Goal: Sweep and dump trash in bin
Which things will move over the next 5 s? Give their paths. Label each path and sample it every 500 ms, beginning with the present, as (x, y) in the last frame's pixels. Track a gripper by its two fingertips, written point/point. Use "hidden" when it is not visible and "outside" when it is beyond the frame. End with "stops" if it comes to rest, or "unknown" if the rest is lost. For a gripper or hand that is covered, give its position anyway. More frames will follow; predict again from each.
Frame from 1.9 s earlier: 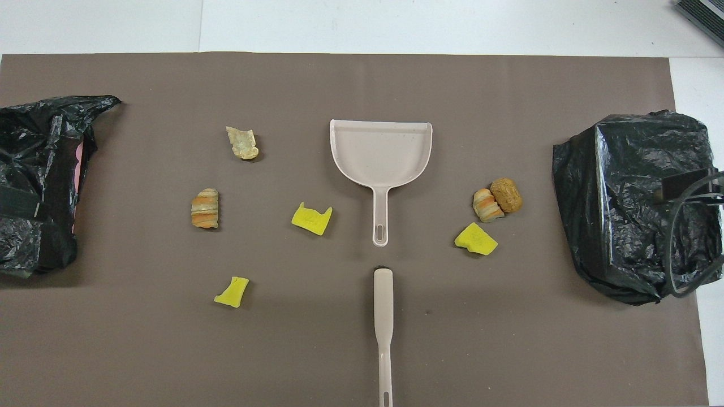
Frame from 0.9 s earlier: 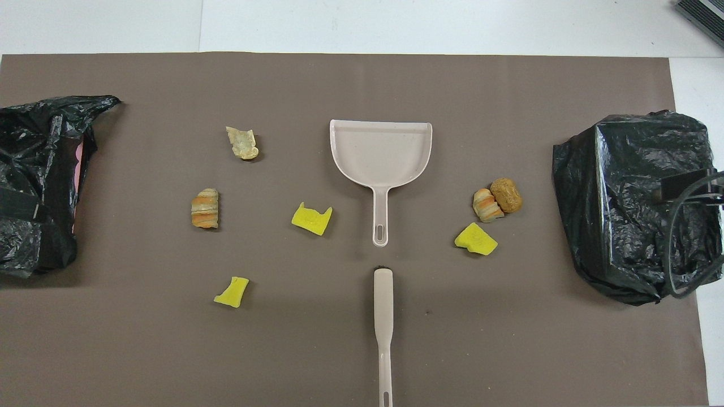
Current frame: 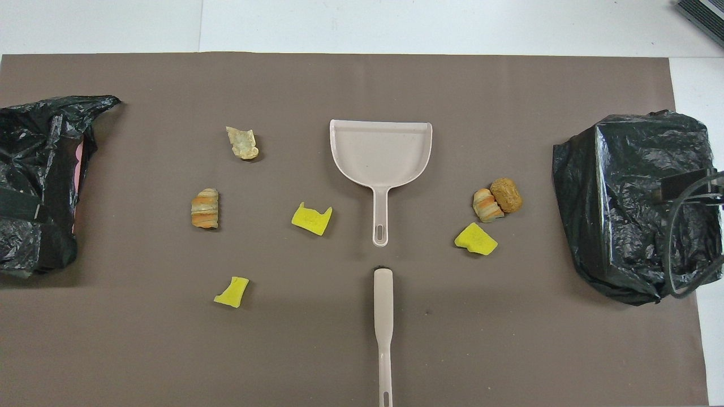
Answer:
robot's left gripper: (39, 214)/outside (57, 215)/outside (127, 224)/(62, 208) (210, 257)/(150, 240) (277, 283)/(223, 269) (338, 325)/(287, 314) (378, 358)/(332, 349) (389, 362)/(344, 354) (400, 370)/(355, 362) (399, 369)/(365, 365) (393, 368)/(372, 366)
robot's right gripper: (722, 201)/(657, 197) (722, 201)/(657, 197) (716, 202)/(651, 199) (658, 195)/(597, 192) (632, 185)/(573, 182) (634, 186)/(575, 182) (634, 192)/(576, 189) (621, 194)/(564, 192) (564, 181)/(513, 176) (538, 180)/(490, 172) (536, 180)/(487, 172)

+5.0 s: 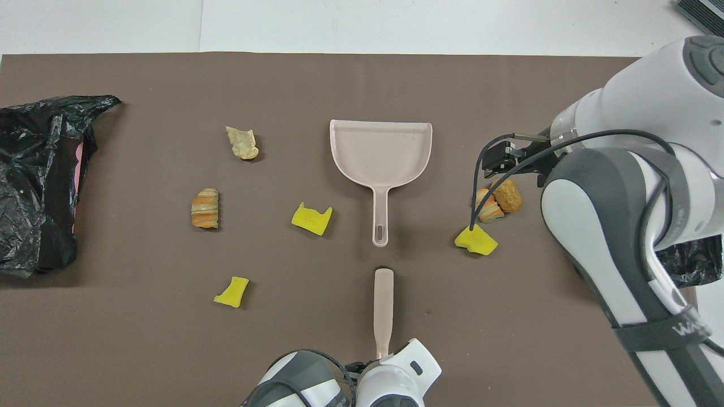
beige dustpan: (381, 163) (381, 163) (381, 163) (381, 163) (381, 163) (382, 163) (386, 164) (382, 162) (368, 154) (367, 161) (374, 198)
beige hand brush: (382, 336) (362, 320) (318, 277) (273, 260) (238, 285) (221, 309) (221, 333) (229, 334) (231, 293) (233, 261) (244, 250)
notched yellow sponge piece: (312, 219) (312, 219) (291, 208) (250, 195) (243, 203) (243, 203) (243, 203) (243, 203) (243, 203) (243, 203) (254, 190)
small yellow-green sponge piece: (233, 293) (233, 293) (233, 293) hidden hidden hidden (233, 293) (234, 292) (237, 268) (248, 240) (262, 223)
striped croissant piece: (205, 209) (205, 209) (205, 209) (205, 209) (205, 209) (205, 209) (205, 209) (205, 209) (205, 209) (209, 199) (220, 183)
robot's left gripper: (392, 368)/(372, 366) (373, 353)/(361, 353) (328, 303)/(316, 304) (282, 283)/(270, 284) (249, 309)/(235, 311) (238, 331)/(225, 339) (241, 361)/(231, 372) (263, 343)/(255, 355) (270, 306)/(265, 317) (264, 267)/(257, 277) (266, 269)/(256, 276)
robot's right gripper: (536, 180)/(487, 172) (535, 181)/(487, 173) (535, 182)/(486, 175) (476, 186)/(428, 177) (418, 206)/(372, 200) (399, 227)/(358, 223) (395, 231)/(366, 228) (387, 227)/(372, 226) (395, 217)/(382, 222) (437, 199)/(427, 210) (450, 205)/(447, 219)

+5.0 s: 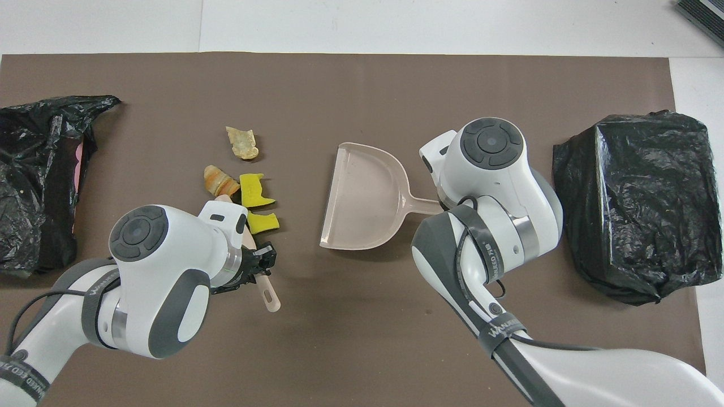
beige dustpan: (374, 199) (366, 210) (358, 210) (358, 209) (358, 208) (359, 208) stops
beige hand brush: (244, 250) (249, 248) (253, 248) (268, 246) (293, 243) (283, 228) (222, 195) (187, 175) (200, 178) (254, 205) (302, 227)
notched yellow sponge piece: (255, 190) (263, 183) (271, 178) (281, 177) (292, 179) (295, 179) (295, 179) (295, 179) (301, 181) (320, 189) (353, 192)
small yellow-green sponge piece: (262, 223) (272, 219) (282, 220) (296, 221) (316, 220) (317, 218) (317, 217) (319, 216) (323, 217) (326, 225) (355, 226)
striped croissant piece: (221, 183) (224, 180) (225, 180) (225, 180) (225, 180) (225, 180) (225, 180) (225, 180) (238, 186) (284, 207) (328, 227)
pale bread piece: (242, 142) (242, 142) (242, 142) (242, 142) (242, 142) (242, 142) (242, 142) (242, 142) (255, 148) (297, 168) (337, 185)
robot's left gripper: (266, 269)/(256, 276) (262, 271)/(251, 274) (261, 273)/(250, 274) (270, 278)/(259, 277) (301, 272)/(289, 272) (305, 262)/(292, 263) (222, 226)/(210, 226) (179, 201)/(167, 201) (190, 202)/(179, 200) (250, 225)/(240, 222) (304, 261)/(294, 258)
robot's right gripper: (450, 205)/(447, 219) (441, 211)/(439, 226) (430, 212)/(428, 226) (430, 212)/(428, 226) stops

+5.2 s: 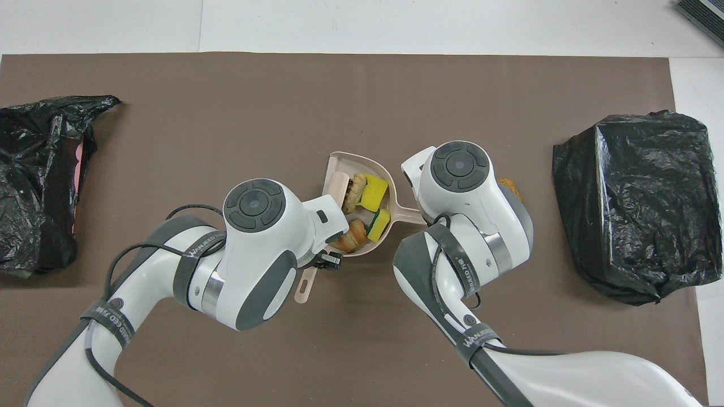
beige dustpan: (364, 207) (365, 206) (377, 191) (404, 170) (495, 140) (614, 158) (685, 191) (713, 207) (722, 215) (723, 214) (723, 204)
beige hand brush: (322, 235) (304, 241) (302, 259) (309, 287) (341, 338) (357, 365) (360, 369) (359, 366) (363, 362) stops
notched yellow sponge piece: (372, 192) (371, 189) (386, 174) (414, 153) (506, 124) (624, 144) (690, 173) (701, 184) (682, 193) (653, 201) (650, 199)
small yellow-green sponge piece: (378, 225) (379, 223) (392, 209) (417, 191) (504, 167) (627, 188) (691, 213) hidden (707, 228) (695, 229) (671, 233)
striped croissant piece: (350, 236) (348, 235) (360, 220) (383, 198) (464, 168) (581, 188) (658, 222) (688, 242) (682, 251) (680, 251) (675, 246)
pale bread piece: (354, 192) (341, 186) (356, 171) (385, 148) (474, 114) (590, 132) (658, 170) (676, 197) (660, 213) (641, 225) (641, 225)
robot's left gripper: (321, 262)/(309, 259) (303, 267)/(291, 266) (291, 275)/(278, 276) (317, 313)/(304, 314) (350, 373)/(337, 374) (370, 406)/outside (370, 406)/(358, 406) (370, 401)/(352, 403) (369, 372)/(324, 375) (321, 280)/(272, 279) (236, 209)/(178, 203)
robot's right gripper: (436, 214)/(433, 228) (436, 214)/(433, 228) (436, 213)/(433, 227) (477, 188)/(472, 202) (578, 169)/(570, 183) (720, 201)/(714, 215) outside outside outside outside outside

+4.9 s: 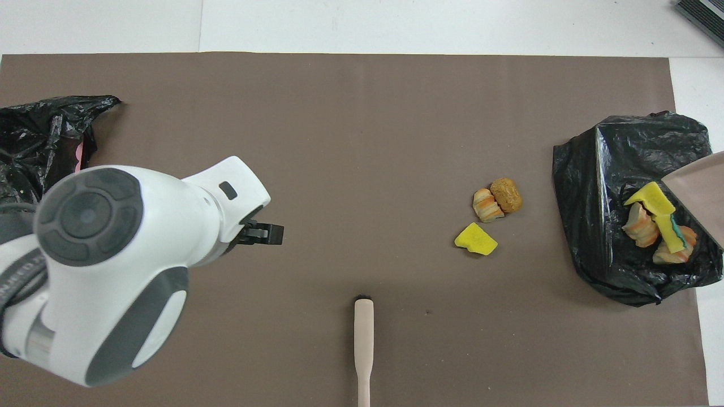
beige dustpan: (723, 206) (694, 182) (610, 145) (521, 139) (445, 131) (402, 121) (381, 121) (362, 140) (355, 152) stops
robot's left gripper: (264, 230)/(209, 224) (146, 194)/(78, 183) (88, 184)/(16, 172) (65, 181)/outside (64, 186)/outside (63, 187)/outside (63, 187)/outside (63, 187)/outside (63, 187)/outside (65, 188)/outside (82, 181)/(12, 171)
robot's right gripper: outside outside (709, 148)/(698, 166) (563, 160)/(547, 171) (454, 173)/(444, 176) (413, 175)/(409, 176) (380, 170)/(376, 170) (357, 188)/(354, 188) (353, 198)/(349, 198) (376, 195)/(349, 194) (408, 219)/(361, 219)

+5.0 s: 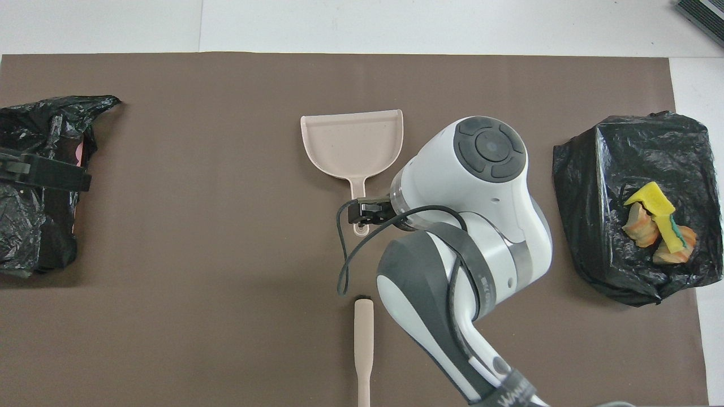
beige dustpan: (354, 151) (354, 151) (354, 151) (354, 151) (354, 151) (354, 151) (354, 151) (349, 145) (341, 132) (336, 161) (339, 196)
beige hand brush: (363, 362) (363, 362) (363, 362) (363, 362) (363, 362) (365, 362) (371, 362) (404, 349) (463, 326) (550, 257) (539, 231)
robot's left gripper: (83, 181)/(13, 171) (203, 186)/(142, 171) (300, 195)/(247, 183) (363, 206)/(317, 200) (377, 199)/(335, 200) (378, 191)/(337, 194) (375, 195)/(339, 197) (364, 191)/(349, 192) (338, 178)/(324, 175) (312, 199)/(301, 190) (301, 222)/(295, 209)
robot's right gripper: (408, 220)/(361, 220) (415, 320)/(365, 321) (393, 386)/(346, 386) (386, 406)/(342, 404) outside outside outside outside (472, 372)/(458, 371) (570, 299)/(556, 301) (561, 269)/(548, 273)

